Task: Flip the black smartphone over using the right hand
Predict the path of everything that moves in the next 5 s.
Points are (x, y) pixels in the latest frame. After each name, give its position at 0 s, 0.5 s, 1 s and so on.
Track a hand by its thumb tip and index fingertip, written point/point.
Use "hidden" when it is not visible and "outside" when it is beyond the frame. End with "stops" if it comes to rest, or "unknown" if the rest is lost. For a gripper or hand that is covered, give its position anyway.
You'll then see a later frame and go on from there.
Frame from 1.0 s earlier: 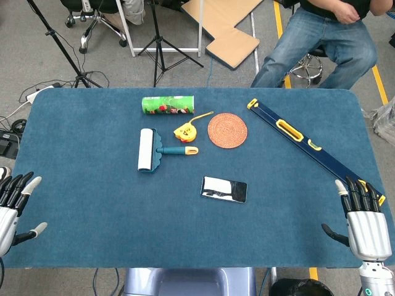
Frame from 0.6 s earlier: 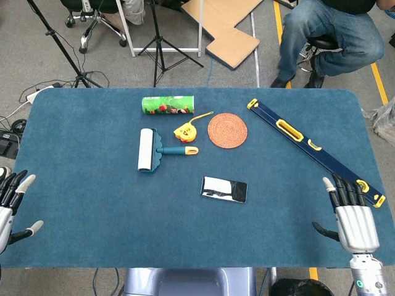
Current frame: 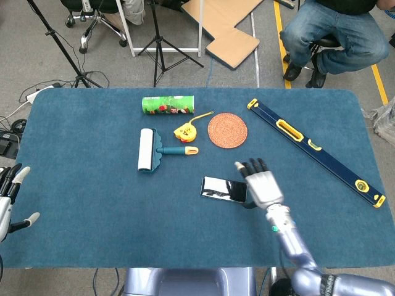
black smartphone with light blue back: (224, 189) (224, 189) (224, 189) (224, 189) (225, 190) (224, 190) (214, 175) (209, 166) (217, 178) (233, 176) (247, 182)
right robot hand: (241, 204)/(236, 163) (212, 202)/(205, 170) (206, 197)/(198, 173) (208, 197)/(198, 177) (209, 197)/(199, 178) (204, 195)/(200, 172) (200, 184)/(201, 155) (205, 172)/(210, 144) (216, 183)/(220, 156) (234, 179)/(243, 147) (256, 178)/(273, 141)

